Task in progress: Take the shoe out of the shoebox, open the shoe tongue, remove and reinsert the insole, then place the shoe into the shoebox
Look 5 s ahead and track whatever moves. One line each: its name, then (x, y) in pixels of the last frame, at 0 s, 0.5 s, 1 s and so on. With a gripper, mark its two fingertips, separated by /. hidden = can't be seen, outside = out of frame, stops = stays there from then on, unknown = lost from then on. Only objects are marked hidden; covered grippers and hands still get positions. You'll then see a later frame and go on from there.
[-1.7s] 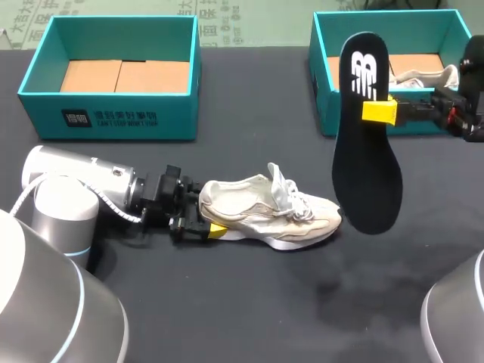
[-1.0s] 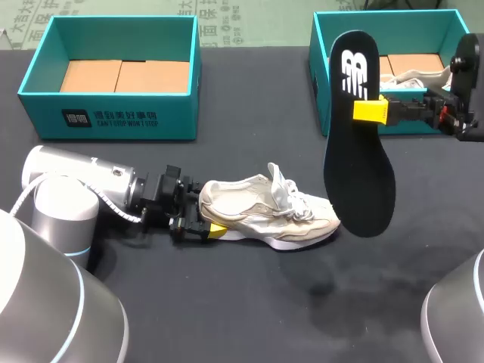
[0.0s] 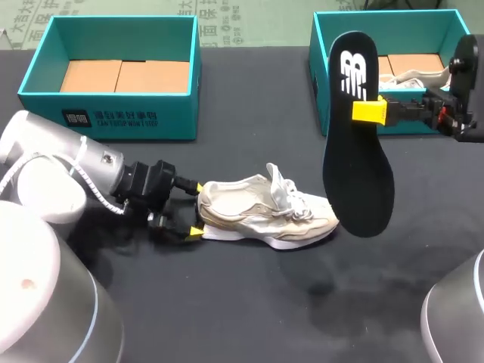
robot's left gripper: (208, 198)/(204, 231) (205, 196)/(199, 229) (192, 186)/(185, 218) (195, 183)/(187, 215) (208, 175)/(200, 206) (216, 182)/(207, 214) (226, 172)/(218, 203) (246, 160)/(241, 191) (254, 162)/(249, 193) (258, 177)/(255, 194) (259, 186)/(257, 199)

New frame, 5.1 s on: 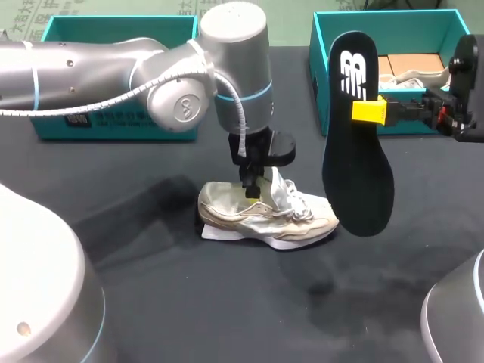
white and beige sneaker: (265, 213) (267, 209) (265, 207) (263, 209) (253, 219) (249, 227) (247, 230) (250, 231) (256, 231) (260, 231) (260, 231)
robot's left gripper: (259, 187)/(256, 200) (259, 196)/(259, 197) (260, 184)/(259, 185) (260, 186)/(259, 187) (260, 196)/(258, 196) (259, 209)/(258, 209) (256, 209)/(255, 209) (263, 211)/(261, 211) (274, 213)/(270, 212) (290, 207)/(267, 207) (303, 173)/(264, 180)

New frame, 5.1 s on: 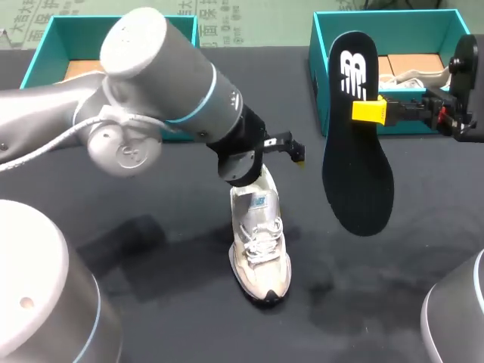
black and blue insole: (357, 138) (357, 138) (357, 138) (353, 130) (345, 118) (338, 106) (328, 102) (317, 105) (308, 108) (301, 110) (293, 111)
robot's left gripper: (302, 164)/(264, 172) (287, 146)/(255, 160) (286, 119)/(263, 141) (283, 104)/(269, 131) (275, 86)/(266, 117) (272, 81)/(262, 114) (274, 73)/(268, 110) (274, 74)/(269, 111) (281, 80)/(276, 114) (291, 86)/(285, 113) (296, 88)/(291, 108)
robot's right gripper: (353, 109)/(352, 108) (353, 109)/(352, 108) (353, 109)/(352, 108) (353, 108)/(352, 107) (350, 88)/(349, 88) (331, 67)/(331, 68) (318, 72)/(318, 73) (313, 69)/(313, 71) (301, 78)/(301, 80) (295, 76)/(295, 79) (287, 77)/(287, 80)

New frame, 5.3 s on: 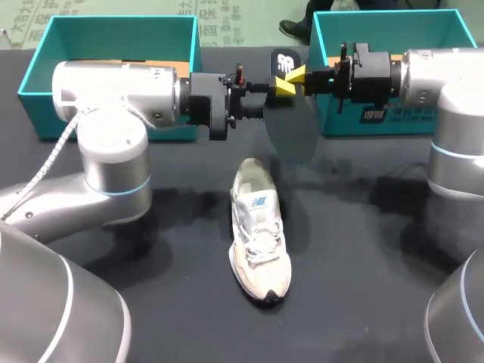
black and blue insole: (290, 110) (290, 109) (291, 106) (268, 105) (249, 103) (242, 93) (234, 82) (241, 87) (248, 100) (255, 113) (260, 123)
robot's left gripper: (295, 90)/(291, 106) (292, 94)/(291, 101) (293, 97)/(292, 99) (275, 98)/(275, 100) (248, 101)/(248, 104) (246, 99)/(246, 101) (237, 93)/(237, 95) (245, 90)/(245, 91) (249, 93)/(249, 93) (258, 105)/(258, 103) (263, 112)/(263, 110)
robot's right gripper: (286, 76)/(286, 79) (286, 77)/(286, 80) (286, 75)/(286, 79) (302, 65)/(301, 95) (318, 67)/(315, 104) stops

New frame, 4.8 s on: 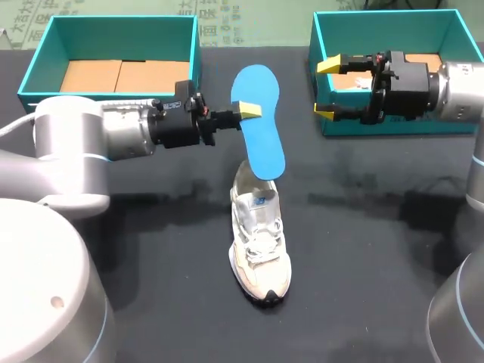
robot's right gripper: (318, 67)/(315, 104) (310, 70)/(314, 103) (303, 51)/(320, 85) (279, 44)/(314, 71) (247, 64)/(295, 75) (226, 82)/(278, 83) (224, 81)/(276, 82) (250, 59)/(299, 73) (269, 55)/(310, 78) (278, 61)/(308, 92) (282, 61)/(299, 97)

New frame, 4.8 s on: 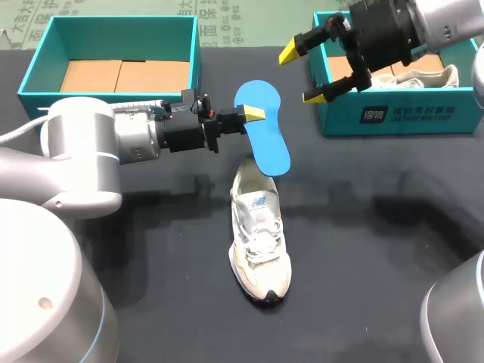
black and blue insole: (262, 127) (262, 127) (251, 108) (238, 98) (229, 85) (221, 72) (221, 79) (218, 86) (221, 92) (231, 94) (241, 95)
robot's left gripper: (265, 114)/(265, 112) (265, 114)/(265, 112) (254, 99)/(254, 97) (233, 98)/(233, 98) (232, 93)/(232, 94) (223, 87)/(223, 89) (225, 91)/(225, 94) (222, 86)/(222, 89) (225, 86)/(225, 89) (234, 88)/(234, 91) (245, 87)/(245, 89)
robot's right gripper: (280, 60)/(302, 94) (287, 70)/(300, 107) (295, 81)/(303, 118) (294, 79)/(300, 118) (294, 80)/(300, 118) (294, 81)/(296, 117) (294, 82)/(295, 118) (293, 82)/(295, 118) (293, 81)/(295, 118) (293, 81)/(295, 118) (290, 82)/(288, 116)

